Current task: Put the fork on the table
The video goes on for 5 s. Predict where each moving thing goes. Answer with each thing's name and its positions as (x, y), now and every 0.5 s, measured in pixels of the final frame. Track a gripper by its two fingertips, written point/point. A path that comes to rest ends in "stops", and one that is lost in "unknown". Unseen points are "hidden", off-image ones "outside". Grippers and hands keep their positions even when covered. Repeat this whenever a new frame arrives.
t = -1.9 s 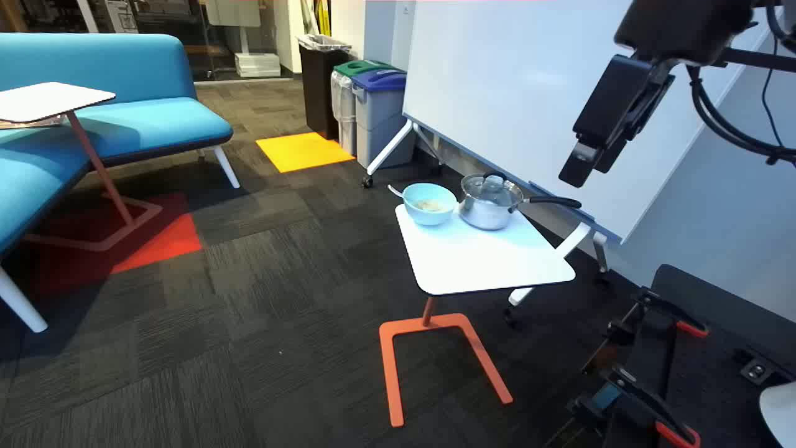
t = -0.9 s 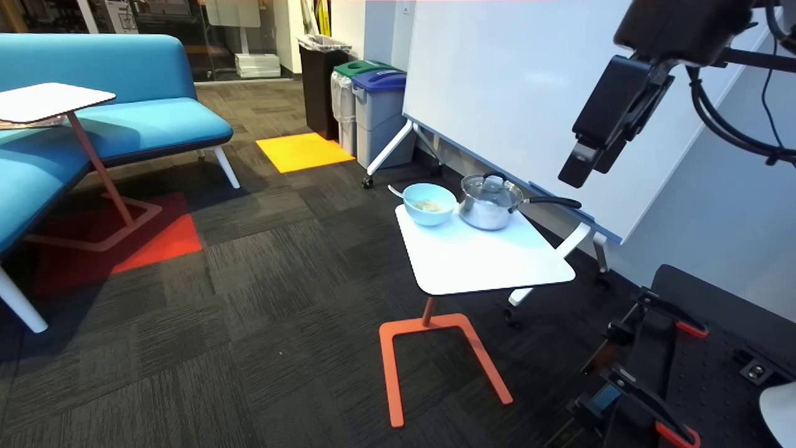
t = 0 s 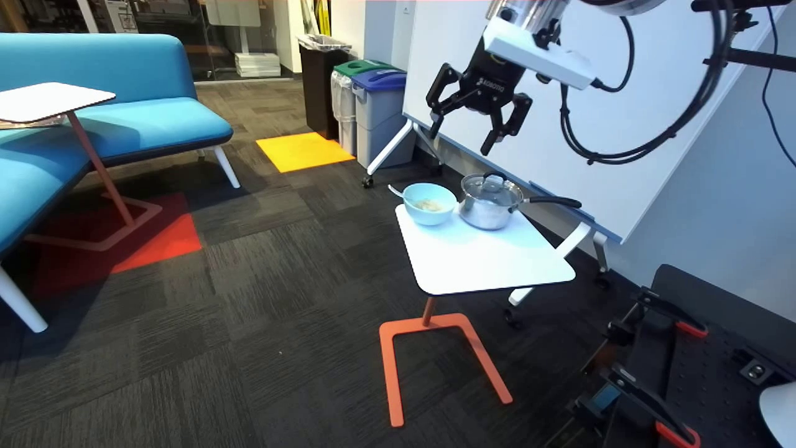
gripper: (481, 152)/(434, 137) (460, 168)/(420, 152) (453, 168)/(416, 149) (433, 192)/(407, 174) (430, 210)/(414, 195) (429, 200)/(422, 190) (397, 180)/(398, 176) (386, 176)/(389, 171) (385, 178)/(387, 167) (387, 187)/(387, 172) (390, 198)/(389, 181)

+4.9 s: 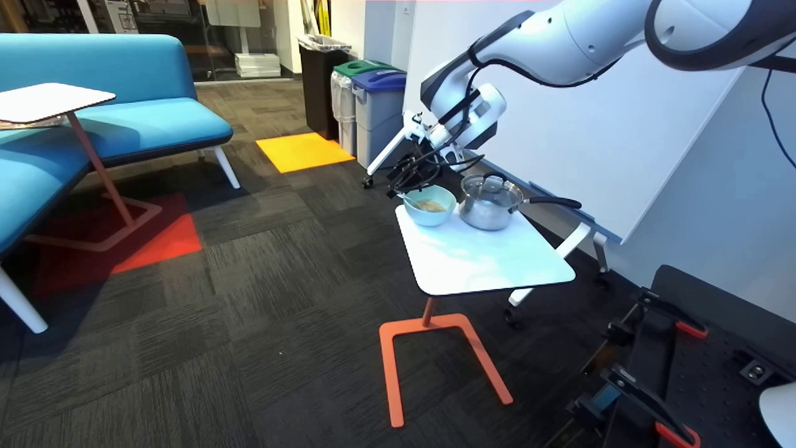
metal fork: (409, 200) (409, 200) (412, 197) (420, 185) (427, 171) (435, 158) (461, 167) (478, 183) (486, 204) (486, 231) (484, 249)
gripper: (389, 196)/(389, 179) (388, 204)/(388, 192) (388, 198)/(388, 196) (392, 190)/(392, 189) (393, 171)/(393, 171) (408, 146)/(408, 145) (431, 144)/(431, 143) (456, 194)/(456, 193) (457, 208)/(456, 207) (459, 244)/(459, 242) (455, 262)/(454, 260)

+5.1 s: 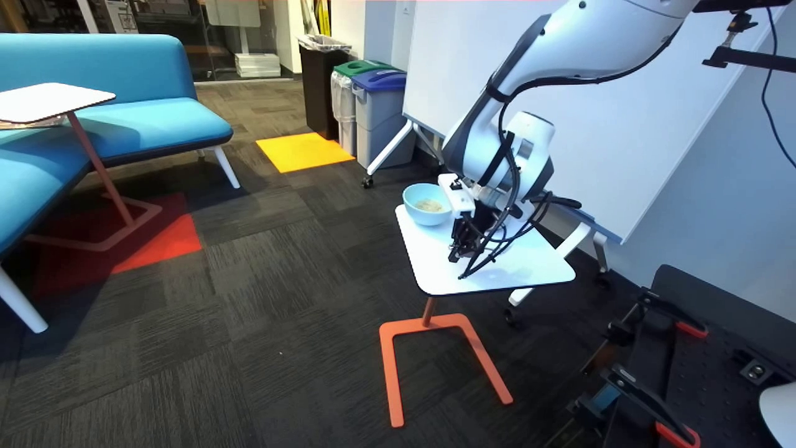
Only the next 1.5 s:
gripper: (453, 261)/(453, 260) (450, 264)/(449, 262) (452, 271)/(444, 255) (460, 260)/(447, 236)

